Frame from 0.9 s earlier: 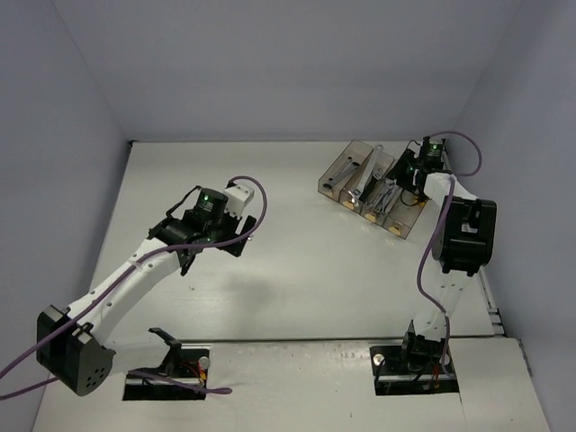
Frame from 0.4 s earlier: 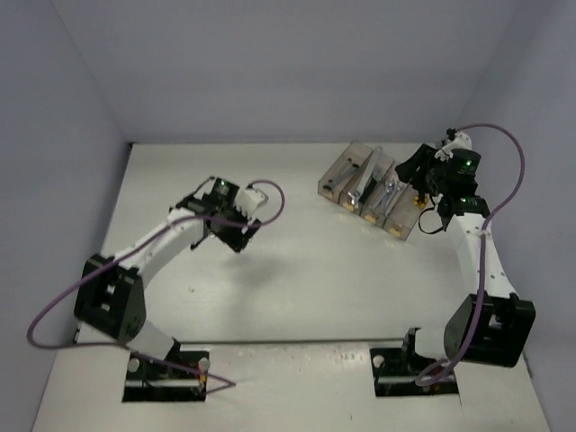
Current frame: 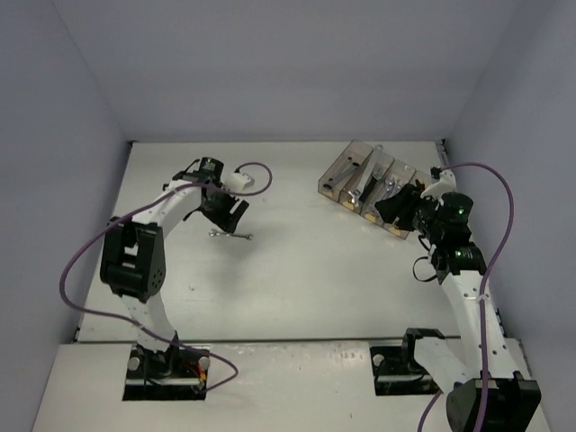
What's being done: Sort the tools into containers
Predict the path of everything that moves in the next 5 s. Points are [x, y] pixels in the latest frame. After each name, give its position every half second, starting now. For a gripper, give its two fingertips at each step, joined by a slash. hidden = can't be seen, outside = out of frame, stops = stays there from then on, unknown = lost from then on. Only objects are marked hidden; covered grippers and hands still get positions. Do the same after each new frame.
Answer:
small silver wrench: [230, 235] [232, 235] [238, 234] [243, 236] [244, 235] [254, 238] [265, 241] [289, 241] [302, 240] [311, 234] hidden
robot's left gripper: [221, 220]/[234, 231] [223, 232]/[231, 240] [232, 239]/[233, 239] [240, 241]/[248, 245] [243, 236]/[250, 240] [249, 237]/[249, 237] [266, 241]/[266, 241] [294, 240]/[294, 240] [305, 239]/[305, 239] [294, 236]/[310, 242] [235, 204]/[260, 215]
robot's right gripper: [378, 204]/[389, 207] [372, 212]/[383, 214] [371, 213]/[382, 216] [371, 214]/[382, 217] [371, 216]/[382, 219] [367, 217]/[379, 220] [339, 227]/[351, 228] [313, 227]/[325, 228] [306, 228]/[315, 229] [311, 223]/[311, 223] [399, 158]/[399, 158]

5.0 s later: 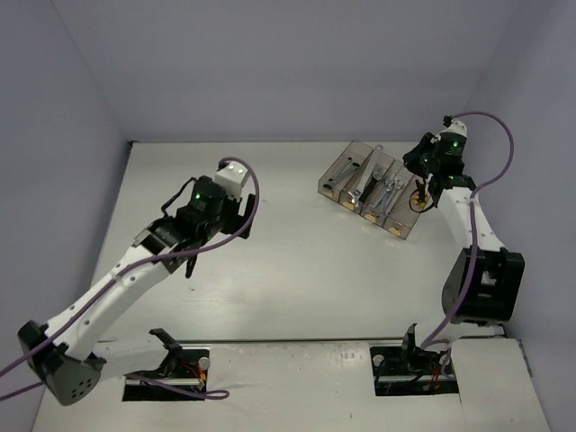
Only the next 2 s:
robot's left gripper: [224, 205]/[250, 216] [178, 211]/[210, 219] [168, 209]/[202, 215] [166, 211]/[200, 216] [157, 225]/[192, 229]
robot's right gripper: [404, 158]/[404, 158] [387, 176]/[396, 181] [420, 163]/[438, 171] [430, 210]/[463, 226] [434, 228]/[466, 244]

